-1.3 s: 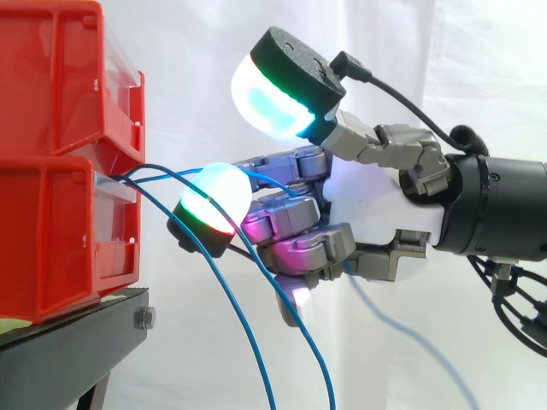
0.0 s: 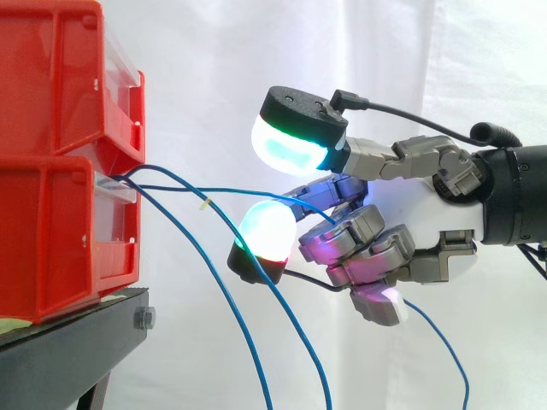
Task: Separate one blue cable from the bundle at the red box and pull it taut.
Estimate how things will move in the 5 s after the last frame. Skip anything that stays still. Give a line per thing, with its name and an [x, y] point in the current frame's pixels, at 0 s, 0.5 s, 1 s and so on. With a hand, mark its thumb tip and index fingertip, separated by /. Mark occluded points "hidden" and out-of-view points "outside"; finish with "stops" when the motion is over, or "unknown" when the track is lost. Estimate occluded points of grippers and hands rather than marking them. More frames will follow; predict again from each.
blue cable: [327, 218] [325, 212] [324, 207] [325, 209] [326, 209] [328, 205] [327, 202] [329, 203] [337, 227] [350, 234] [357, 229]
five-fingered robot hand with glowing fingertips: [279, 155]/[270, 219] [275, 168]/[269, 205] [272, 162]/[266, 196] [273, 150]/[264, 197] [273, 152]/[263, 197] [273, 163]/[266, 192] [272, 164]/[266, 188] [272, 166]/[266, 189] [289, 210]/[283, 233] [359, 224]/[351, 248] [401, 220]/[390, 245]

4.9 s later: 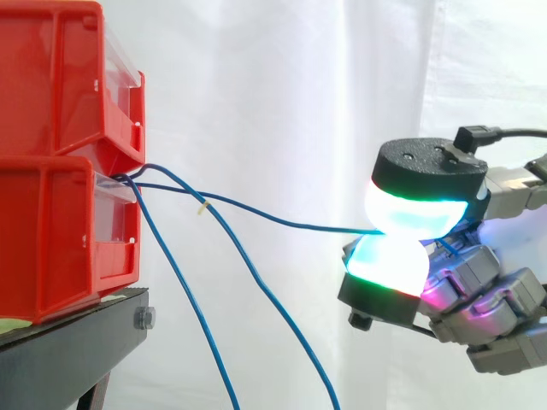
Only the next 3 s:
blue cable: [357, 231] [357, 217] stops
five-fingered robot hand with glowing fingertips: [403, 223]/[392, 247] [396, 210]/[383, 236] stops

